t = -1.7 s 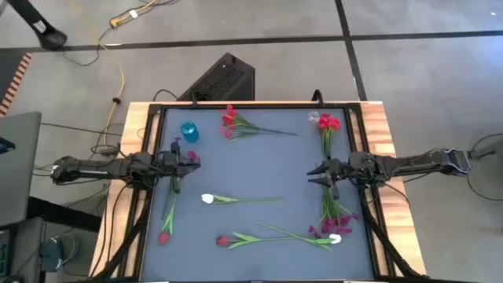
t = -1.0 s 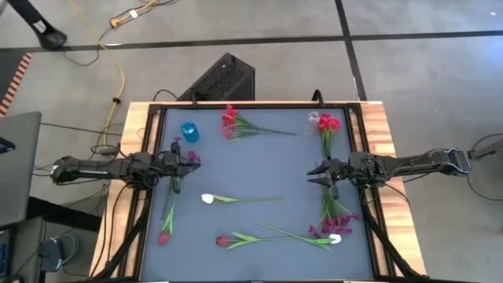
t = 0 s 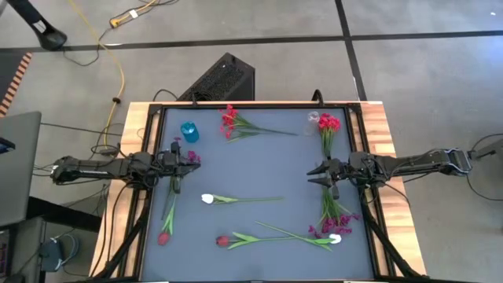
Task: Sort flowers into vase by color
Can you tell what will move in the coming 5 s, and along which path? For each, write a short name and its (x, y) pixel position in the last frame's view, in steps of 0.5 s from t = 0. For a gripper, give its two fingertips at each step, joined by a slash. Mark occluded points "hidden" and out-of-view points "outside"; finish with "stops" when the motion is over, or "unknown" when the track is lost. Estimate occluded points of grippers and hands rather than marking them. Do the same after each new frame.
robot's left gripper: (200, 166)/(200, 166) (200, 166)/(200, 166) (200, 164)/(200, 164) (200, 172)/(200, 172) (202, 174)/(202, 174) (215, 187)/(215, 187) (220, 189)/(220, 189) (221, 182)/(221, 187) stops
robot's right gripper: (308, 180)/(307, 174) (308, 180)/(307, 174) (308, 180)/(307, 173) (307, 175)/(306, 168) (311, 160)/(311, 153) (295, 171)/(294, 164) (297, 187)/(295, 180) (318, 167)/(313, 163) (323, 167)/(317, 166) (332, 170)/(327, 167) (332, 165)/(334, 160)

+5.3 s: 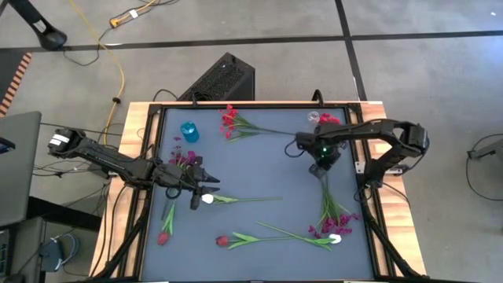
red flower bunch: (329, 138) (329, 138) (329, 138) (327, 138) (321, 132) (342, 89) (345, 74) (344, 66) (338, 72) (334, 78) (331, 83)
robot's right gripper: (329, 168)/(332, 164) (326, 169)/(331, 166) (325, 169)/(331, 164) (325, 171)/(329, 169) (336, 159)/(336, 158) (338, 123)/(339, 123) (326, 94)/(326, 94) (326, 95)/(326, 95) (320, 99)/(320, 98) (317, 106)/(319, 105) (316, 109)/(322, 105)

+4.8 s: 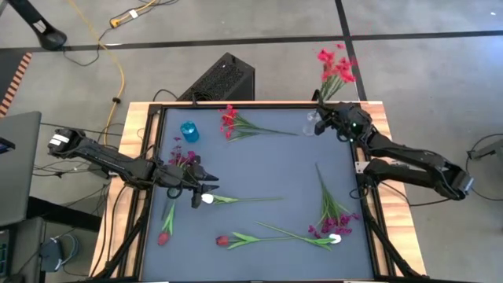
red flower bunch: (332, 81) (329, 86) (327, 90) stops
red flower bunch: (248, 126) (248, 126) (248, 126) (248, 126) (248, 126) (248, 126) (250, 126) (252, 127) (251, 110) (283, 89) (312, 75)
robot's right gripper: (317, 107)/(320, 105) (317, 118)/(326, 112) (321, 131)/(329, 123) (312, 159)/(317, 151) (278, 176)/(281, 165) (260, 142)/(264, 132) (270, 132)/(274, 123) (272, 137)/(273, 134) (264, 124)/(264, 124) (293, 117)/(293, 117) (314, 97)/(314, 97)

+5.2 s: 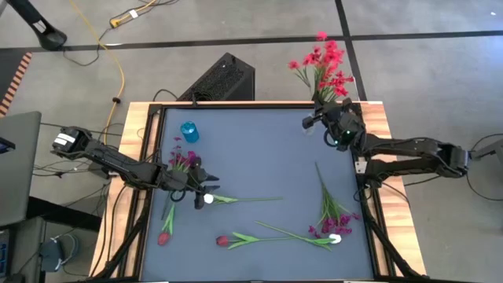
red flower bunch: (317, 72) (314, 72) (317, 74) (317, 78) (314, 80) (315, 79) (316, 90) stops
robot's right gripper: (314, 95)/(314, 95) (309, 98)/(310, 98) (315, 98)/(315, 98) (315, 103)/(316, 103) (313, 105)/(315, 104) (313, 105)/(315, 104) (311, 111)/(322, 106) (309, 124)/(319, 115) (300, 165)/(304, 154) (258, 200)/(260, 187) (240, 207)/(242, 194)

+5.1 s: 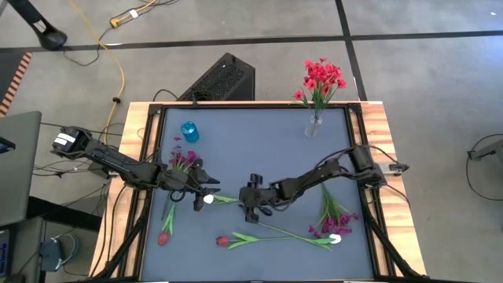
white tulip: (234, 200) (236, 200) (258, 182) (249, 179) (239, 176) (232, 173) (230, 172) (229, 171) (232, 164) (235, 167) (253, 164)
robot's left gripper: (220, 183)/(220, 189) (220, 183)/(220, 189) (218, 182)/(219, 188) (226, 177)/(227, 183) (243, 189)/(242, 196) (246, 186)/(245, 194) (246, 190)/(246, 191) (243, 189)/(243, 189) (238, 184)/(238, 184) stops
robot's right gripper: (239, 206)/(241, 194) (244, 201)/(244, 201) (264, 186)/(264, 186) (274, 167)/(274, 167) (241, 181)/(241, 181) (237, 182)/(236, 182) (236, 179)/(236, 178) (234, 182)/(234, 177) (236, 184)/(236, 173) (230, 184)/(230, 176) (234, 181)/(234, 180)

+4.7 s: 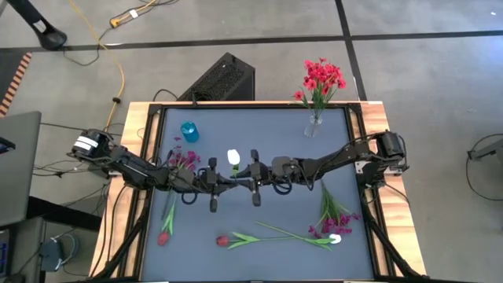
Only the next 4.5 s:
red flower bunch: (316, 90) (316, 90) (316, 90) (316, 90) (316, 90) (315, 90) (312, 89) (313, 88) (312, 90) (313, 101)
white tulip: (235, 168) (265, 161) (316, 127) (340, 104) (340, 97) (333, 95) (323, 97) (320, 98) (319, 105) (319, 114)
robot's right gripper: (230, 181)/(230, 178) (250, 174)/(250, 173) (313, 128)/(313, 127) (328, 108)/(328, 108) (328, 102)/(329, 101) (323, 101)/(324, 101) (316, 106)/(317, 106) (315, 108)/(317, 107) (314, 113)/(320, 110) (314, 120)/(324, 113)

